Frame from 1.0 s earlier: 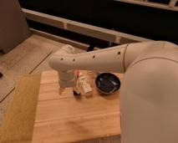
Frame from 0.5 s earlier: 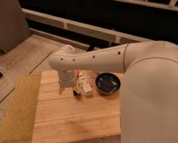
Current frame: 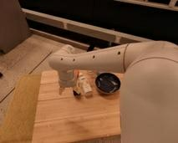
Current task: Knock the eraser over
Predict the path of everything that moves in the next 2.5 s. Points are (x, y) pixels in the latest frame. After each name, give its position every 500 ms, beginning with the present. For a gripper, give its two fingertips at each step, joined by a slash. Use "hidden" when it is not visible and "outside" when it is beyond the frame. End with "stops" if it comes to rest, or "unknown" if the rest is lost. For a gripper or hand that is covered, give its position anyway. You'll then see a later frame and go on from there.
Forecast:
black eraser: (77, 92) (77, 92) (76, 90) (77, 89) (77, 87) (77, 85)
robot's right gripper: (62, 94)/(79, 92) (62, 94)/(79, 92) (61, 97)/(79, 95) (60, 106)/(76, 102) (58, 97)/(73, 92) (59, 92)/(72, 86)

